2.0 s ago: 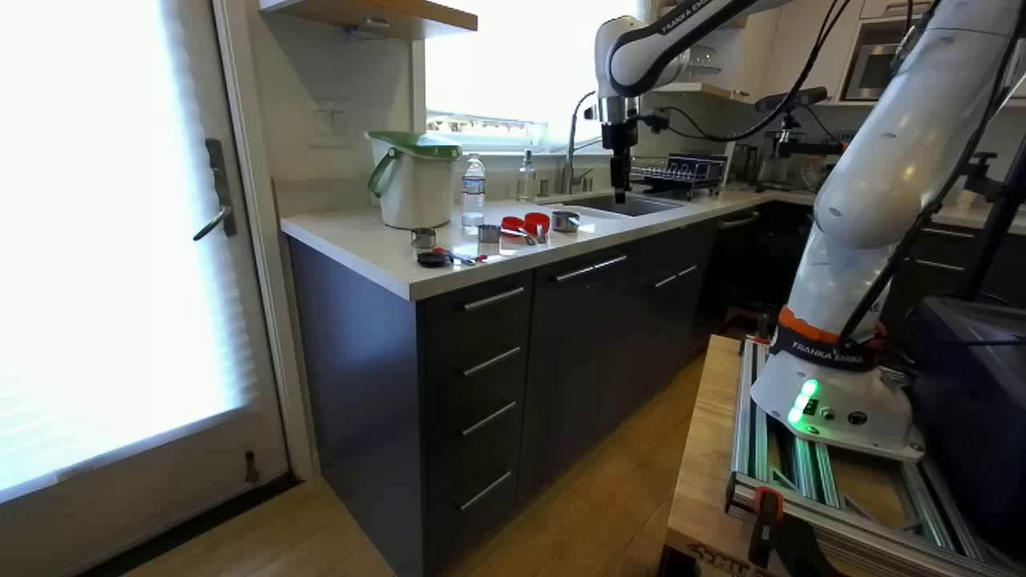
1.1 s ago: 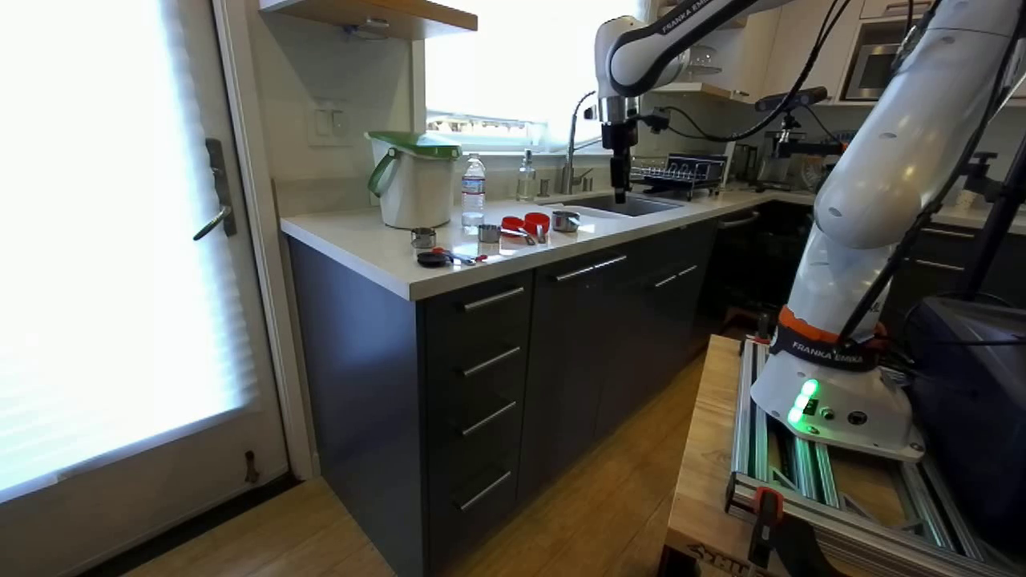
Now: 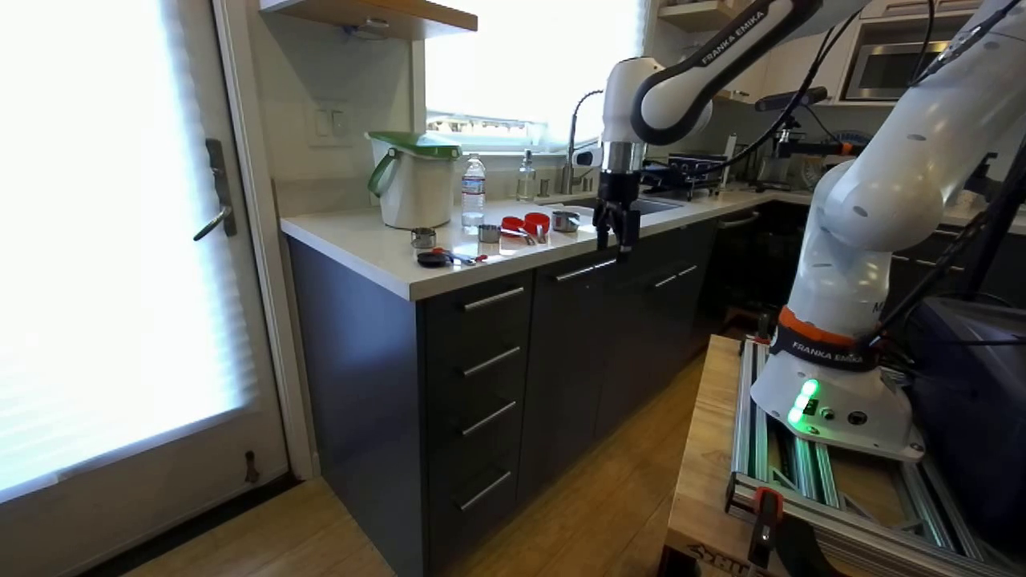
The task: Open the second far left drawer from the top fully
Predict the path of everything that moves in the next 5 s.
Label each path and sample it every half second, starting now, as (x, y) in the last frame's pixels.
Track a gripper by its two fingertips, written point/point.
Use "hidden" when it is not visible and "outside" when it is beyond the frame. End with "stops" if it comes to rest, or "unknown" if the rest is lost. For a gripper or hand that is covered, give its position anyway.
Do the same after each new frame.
gripper: (602, 250)/(621, 263) (576, 249)/(602, 262) (574, 251)/(600, 265) (570, 287)/(598, 301) (563, 307)/(596, 319) (538, 285)/(571, 304) (540, 288)/(573, 307) (536, 282)/(566, 304) (538, 291)/(568, 315) (537, 307)/(569, 332) (531, 318)/(563, 345)

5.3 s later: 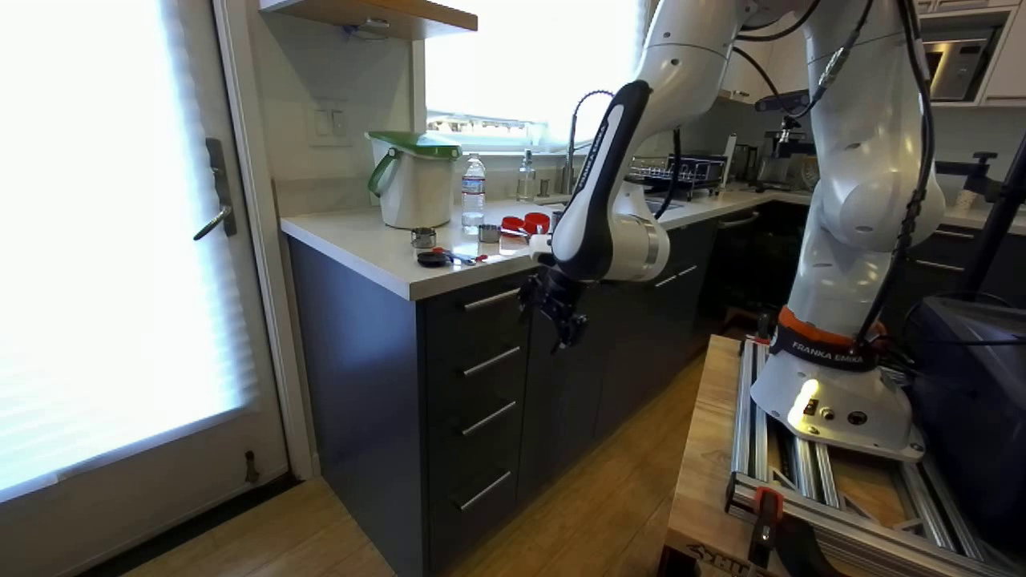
gripper: (522, 324)/(552, 352) (522, 342)/(550, 371) (527, 354)/(554, 383) (517, 352)/(543, 382) (499, 354)/(523, 385) (493, 346)/(515, 378) (490, 352)/(503, 374) (489, 358)/(499, 374) stops

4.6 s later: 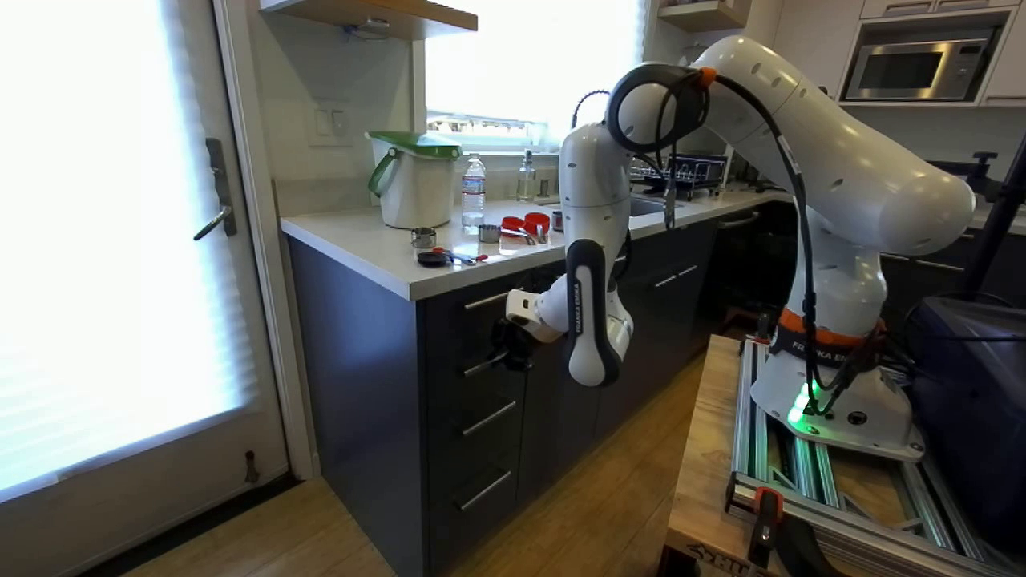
gripper: (489, 359)/(494, 365) (493, 361)/(498, 367) (497, 361)/(501, 368) (531, 364)/(534, 371) (564, 388)/(573, 399) (592, 411)/(624, 428) (570, 403)/(609, 418) (538, 380)/(573, 399) (515, 361)/(544, 386) (501, 351)/(525, 381) (493, 355)/(514, 387)

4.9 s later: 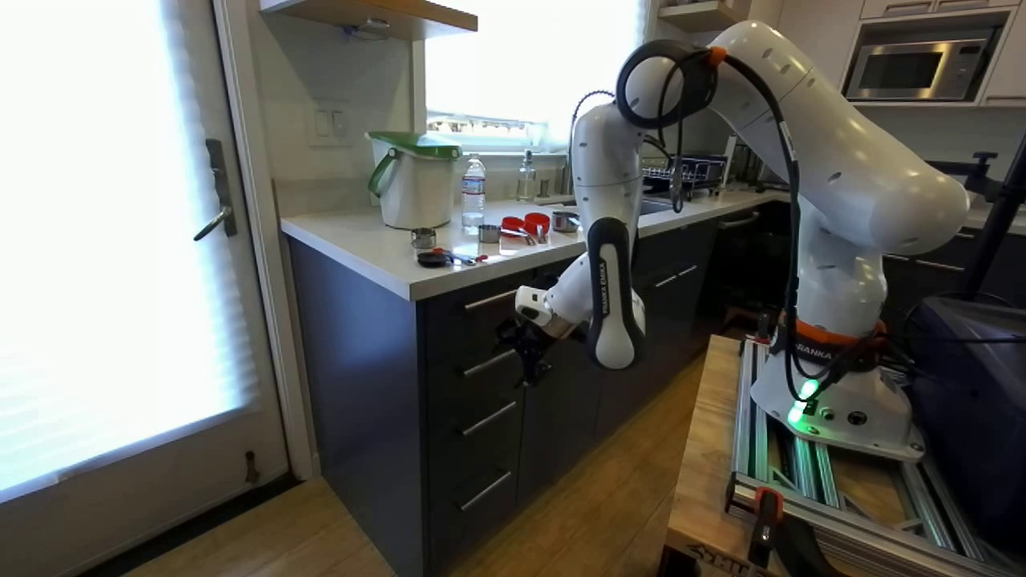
dark gray drawer with silver handle: (478, 375) (478, 375) (478, 375) (478, 375) (478, 375) (483, 380) (484, 381) (489, 385) (502, 394) stops
gripper: (494, 354)/(516, 386) (486, 357)/(506, 389) (483, 355)/(502, 386) (485, 362)/(496, 378) (487, 362)/(491, 369) (495, 366)/(500, 373) (497, 368)/(502, 374) (506, 373)/(512, 380) (553, 396)/(562, 403) (566, 386)/(595, 404) (573, 384)/(612, 398)

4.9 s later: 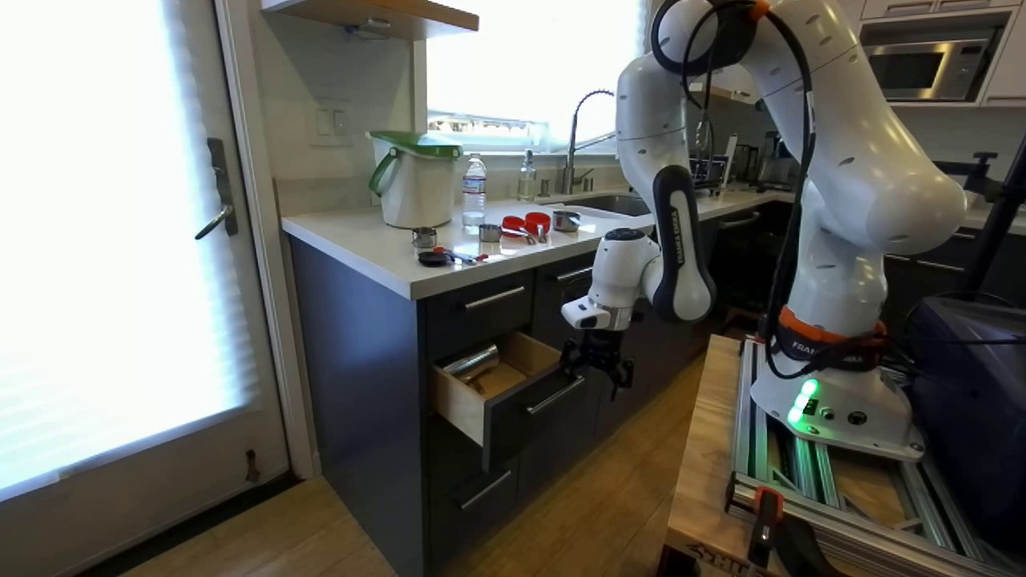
gripper: (572, 385)/(611, 399) (580, 385)/(618, 399) (587, 389)/(625, 402) (592, 392)/(630, 402) (562, 369)/(599, 382) (541, 327)/(563, 347) (545, 317)/(561, 337) (555, 301)/(557, 321) (565, 291)/(561, 311) (576, 313)/(568, 332) (580, 339)/(567, 355)

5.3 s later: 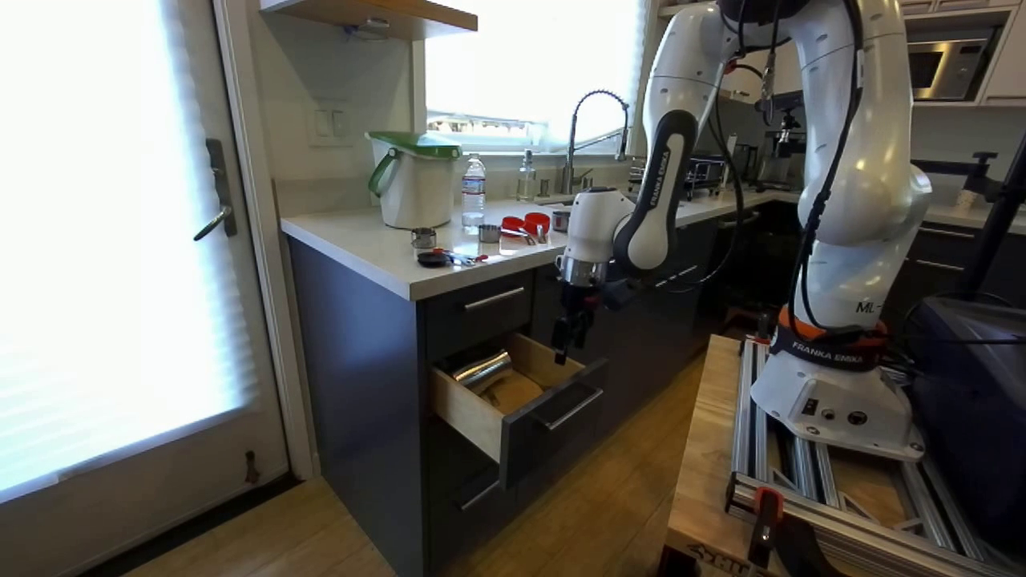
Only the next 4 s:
dark gray drawer with silver handle: (516, 404) (520, 407) (524, 410) (529, 413) (538, 418) (547, 423) stops
shiny metal tumbler: (483, 372) (488, 375) (493, 379) (499, 383) (508, 390) (519, 397) stops
gripper: (577, 347)/(561, 362) (583, 360)/(564, 377) (592, 373)/(573, 392) (610, 375)/(588, 395) (634, 368)/(615, 391) (654, 364)/(637, 388) (642, 355)/(629, 377) (607, 305)/(599, 319) (616, 270)/(622, 272)

